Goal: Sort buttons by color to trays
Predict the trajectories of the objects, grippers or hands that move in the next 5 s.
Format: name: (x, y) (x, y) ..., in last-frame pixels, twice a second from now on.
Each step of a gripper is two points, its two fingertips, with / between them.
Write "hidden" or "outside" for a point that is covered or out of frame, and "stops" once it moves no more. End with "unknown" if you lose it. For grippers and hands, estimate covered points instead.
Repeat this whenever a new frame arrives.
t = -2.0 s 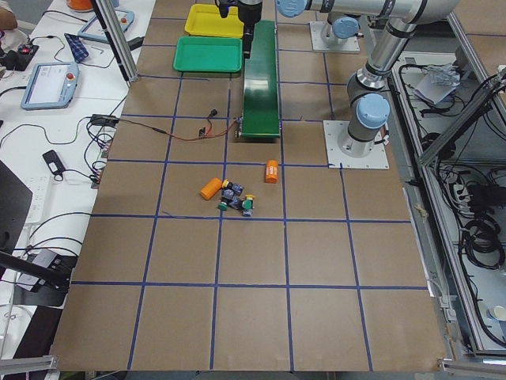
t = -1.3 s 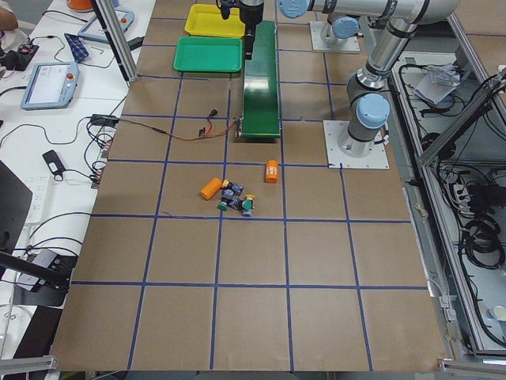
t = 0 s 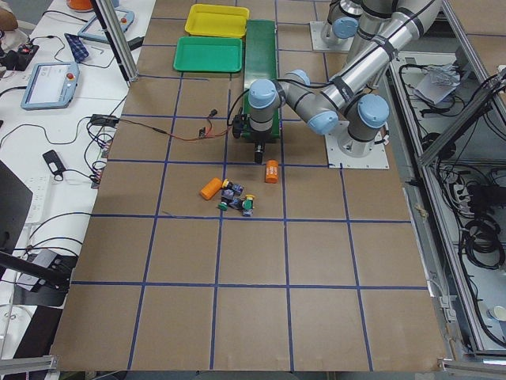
green push button: (241, 203) (241, 203) (241, 203) (241, 203) (241, 203) (241, 203) (241, 198) (237, 158) (241, 122) (247, 91) (255, 93)
robot's left gripper: (259, 161)/(261, 142) (246, 173)/(251, 155) (229, 190)/(239, 173) (235, 213)/(247, 195) (241, 213)/(250, 197) (243, 210)/(250, 198) (242, 203)/(248, 194) (235, 166)/(242, 160) (234, 126)/(243, 122) (243, 95)/(252, 93) (255, 94)/(264, 93)

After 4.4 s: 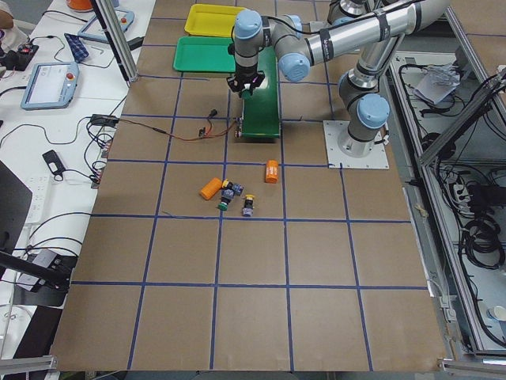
green push button: (246, 91) (254, 93) (261, 94) (266, 95) hidden hidden hidden hidden (265, 86) stops
robot's left gripper: (241, 97)/(250, 95) (253, 93)/(262, 92) (261, 98)/(270, 97) (260, 100)/(274, 98) (246, 118)/(266, 113) (258, 154)/(277, 145) (264, 165)/(283, 155) (263, 164)/(282, 156) (265, 164)/(285, 160) (264, 167)/(285, 164) (266, 168)/(280, 167)

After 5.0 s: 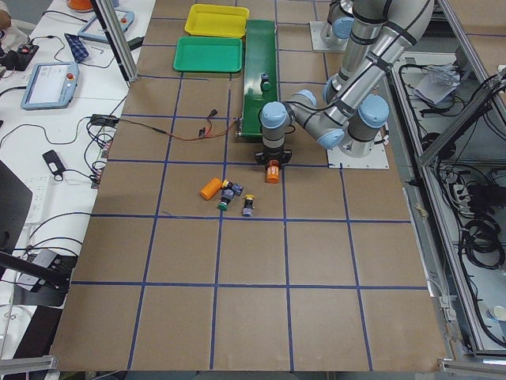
green push button: (265, 82) (265, 80) (265, 77) hidden hidden hidden hidden (265, 63) (265, 60) (265, 58) (265, 55)
orange cylinder with white print: (272, 172) (262, 148) (253, 123) (252, 114) (256, 110) (260, 107) hidden hidden hidden (260, 94) (260, 91)
robot's left gripper: (266, 168)/(280, 167) (253, 156)/(265, 156) (245, 120)/(256, 120) (253, 104)/(264, 103) (258, 106)/(269, 105) (244, 115)/(264, 111) (225, 128)/(246, 128) (204, 151)/(223, 154) (199, 176)/(219, 179) (204, 183)/(223, 186) (206, 184)/(223, 187)
robot's right gripper: outside outside outside outside outside outside (252, 9)/(266, 2) (253, 17)/(268, 13) (254, 20)/(269, 16) (256, 24)/(272, 20) (256, 25)/(272, 21)

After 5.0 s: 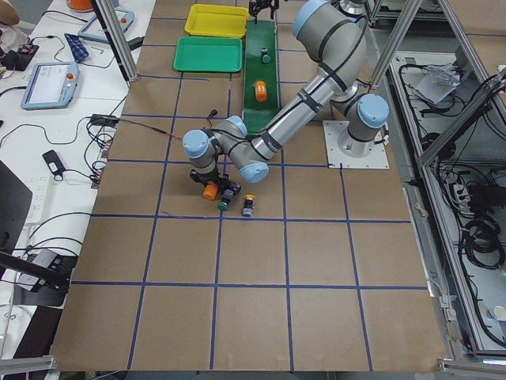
green push button: (265, 55) (265, 53) (265, 51) hidden hidden hidden hidden (265, 40) (265, 38) (263, 35) (260, 32)
orange cylinder with white print: (260, 91) (260, 88) (260, 85) hidden hidden hidden hidden hidden hidden (260, 67) (260, 65)
plain orange cylinder: (211, 189) (219, 169) (227, 150) (243, 131) (263, 113) (263, 112) (263, 110) (263, 108) (263, 105) (263, 102) (263, 99)
robot's left gripper: (206, 184)/(223, 187) (211, 174)/(223, 175) (221, 147)/(233, 148) (240, 122)/(251, 122) (258, 112)/(269, 112) (258, 114)/(272, 114) (241, 121)/(262, 119) (225, 142)/(246, 139) (212, 169)/(233, 164) (214, 183)/(234, 176) (224, 188)/(243, 179)
robot's right gripper: (256, 25)/(272, 21) (255, 24)/(270, 20) (255, 25)/(270, 21) (253, 27)/(268, 23) (251, 33)/(266, 29) (251, 37)/(267, 33) (252, 39)/(268, 36) (253, 38)/(269, 34) (254, 36)/(270, 32) (255, 38)/(271, 34) (257, 37)/(265, 34)

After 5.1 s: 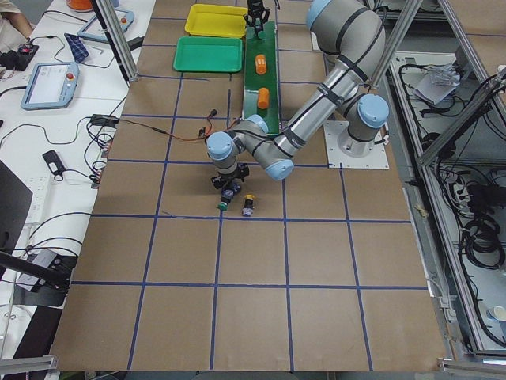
green push button: (259, 32) (242, 23) (225, 14) (212, 21) (206, 30) (204, 34) (202, 39) stops
orange cylinder with white print: (260, 64) (260, 62) (260, 59) (260, 57) (260, 54) (260, 52) (260, 49) (260, 47) (260, 44) (260, 42) (260, 40)
plain orange cylinder: (263, 98) (263, 95) (263, 93) (263, 90) (263, 87) (263, 84) (263, 81) hidden hidden hidden hidden
yellow push button: (231, 184) (231, 182) (231, 180) (231, 179) (230, 173) (229, 162) (229, 152) (243, 134) (257, 116) (261, 109) (262, 107)
robot's left gripper: (225, 187)/(243, 179) (226, 178)/(238, 173) (229, 167)/(231, 167) (225, 173)/(238, 169) (225, 175)/(241, 170) (228, 174)/(236, 172) (227, 151)/(235, 150) (241, 115)/(250, 115) (256, 107)/(265, 106) (252, 113)/(267, 110) (233, 129)/(253, 125)
robot's right gripper: (257, 34)/(263, 33) (248, 22)/(254, 20) (223, 13)/(229, 12) (206, 25)/(212, 24) (202, 32)/(214, 31) (213, 17)/(229, 14) outside outside outside outside outside

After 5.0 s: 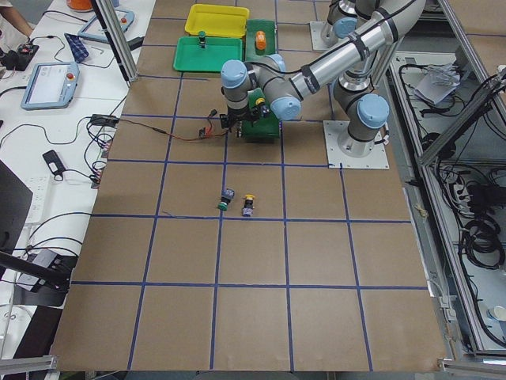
orange cylinder with white print: (260, 40) (260, 38) (260, 35) (260, 33) (260, 31) (260, 29) (260, 27) (260, 24) (260, 22) stops
plain orange cylinder: hidden hidden (263, 64) (263, 62) (263, 60) (263, 57) (263, 55) (263, 53) hidden hidden hidden
yellow push button: (262, 107) (262, 104) (262, 101) (263, 98) (263, 95) (263, 92) hidden hidden hidden hidden hidden
green push button: (225, 199) (225, 199) (225, 199) (226, 199) (226, 199) (227, 199) (227, 176) (234, 153) (250, 134) (263, 118) (263, 115)
robot's left gripper: (233, 129)/(253, 125) (213, 152)/(234, 151) (215, 179)/(236, 180) (220, 188)/(241, 188) (223, 194)/(243, 193) (227, 193)/(237, 194) (225, 179)/(234, 180) (234, 140)/(243, 140) (254, 115)/(263, 115) (260, 113)/(270, 112) (249, 130)/(266, 126)

